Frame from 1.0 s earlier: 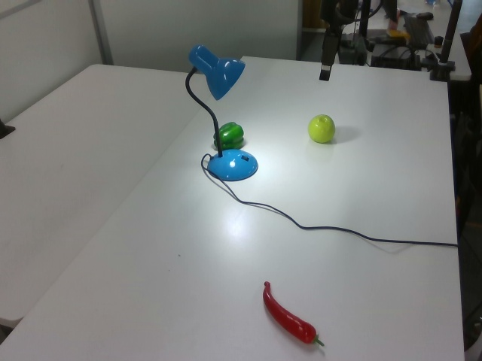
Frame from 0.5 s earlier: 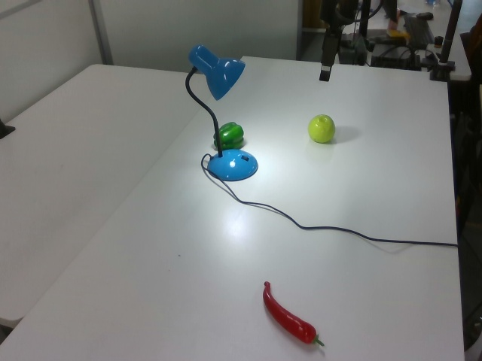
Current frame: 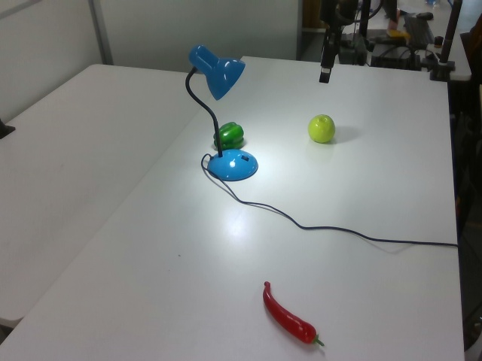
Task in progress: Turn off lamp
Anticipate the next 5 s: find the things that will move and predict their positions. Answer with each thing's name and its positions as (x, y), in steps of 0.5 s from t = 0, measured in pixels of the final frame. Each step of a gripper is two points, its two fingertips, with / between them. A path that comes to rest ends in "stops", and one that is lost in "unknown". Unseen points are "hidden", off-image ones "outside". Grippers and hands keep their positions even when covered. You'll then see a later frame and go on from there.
gripper: (325, 74)/(323, 82) (323, 81)/(323, 81) (317, 84)/(317, 84) (312, 95)/(312, 95) (304, 113)/(304, 113) (285, 126)/(285, 126) (267, 133)/(267, 133) (256, 142)/(256, 142) (254, 149)/(254, 149) (252, 154)/(252, 154) (250, 156)/(250, 156)

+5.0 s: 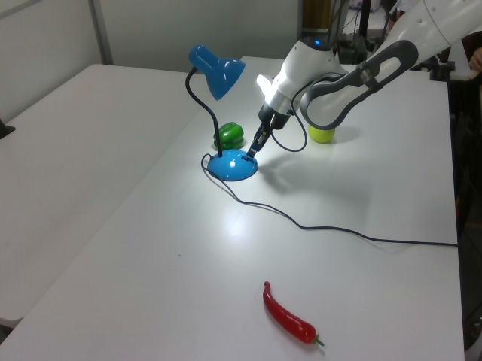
gripper: (250, 156)/(250, 156) (250, 157)/(250, 157) (248, 157)/(248, 157) (249, 158)/(249, 158) (252, 160)/(252, 161) (272, 158)/(272, 159) (304, 126)/(300, 139) (335, 76)/(329, 91) (343, 57)/(333, 69) (334, 51)/(330, 63) unknown

